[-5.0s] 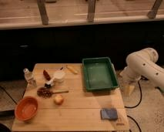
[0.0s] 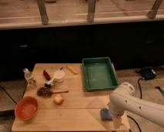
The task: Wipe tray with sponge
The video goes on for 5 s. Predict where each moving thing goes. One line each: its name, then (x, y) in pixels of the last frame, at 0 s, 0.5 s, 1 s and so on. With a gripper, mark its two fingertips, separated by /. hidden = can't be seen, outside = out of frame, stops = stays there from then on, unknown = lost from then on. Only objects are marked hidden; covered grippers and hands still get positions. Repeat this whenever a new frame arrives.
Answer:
robot's right gripper: (117, 128)/(109, 107) (115, 129)/(107, 108) (114, 129)/(107, 108) (114, 128)/(106, 109) (112, 125)/(107, 111) (113, 127)/(106, 109) (112, 125)/(106, 107) (112, 125)/(105, 106) (113, 123)/(108, 108) (113, 117)/(111, 113) (112, 114)/(111, 111)

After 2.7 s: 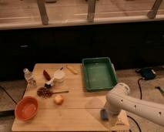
blue sponge: (109, 114) (109, 114) (109, 114) (109, 114) (110, 114) (109, 112) (109, 108) (109, 105) (108, 101) (108, 97) (107, 93)
robot's right gripper: (112, 125)/(106, 109) (112, 126)/(105, 106) (112, 125)/(106, 106) (113, 121)/(110, 110) (112, 115)/(112, 114) (113, 112)/(111, 108) (113, 104)/(112, 102) (112, 101)/(111, 99) (111, 96)/(110, 93) (110, 92)/(109, 88) (109, 86)/(108, 84)

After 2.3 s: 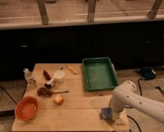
blue sponge: (110, 114) (109, 110) (109, 106) (108, 102) (108, 99) (107, 95) (107, 91) (106, 87) (106, 84) (105, 80) (105, 76)
robot's right gripper: (112, 114)/(111, 111) (112, 107)/(111, 105) (112, 102)/(111, 100) (111, 97)/(110, 95) (110, 93)/(110, 91) (110, 89)/(109, 86) (108, 83)/(107, 81) (106, 80)/(105, 79) (106, 78)/(105, 76) (105, 77)/(105, 75) (106, 76)/(105, 74)

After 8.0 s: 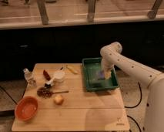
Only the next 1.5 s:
blue sponge: (104, 75) (103, 75) (102, 77) (101, 80)
robot's right gripper: (105, 75)/(104, 73) (104, 75)/(103, 73) (103, 77)/(103, 76) (102, 79)/(102, 78)

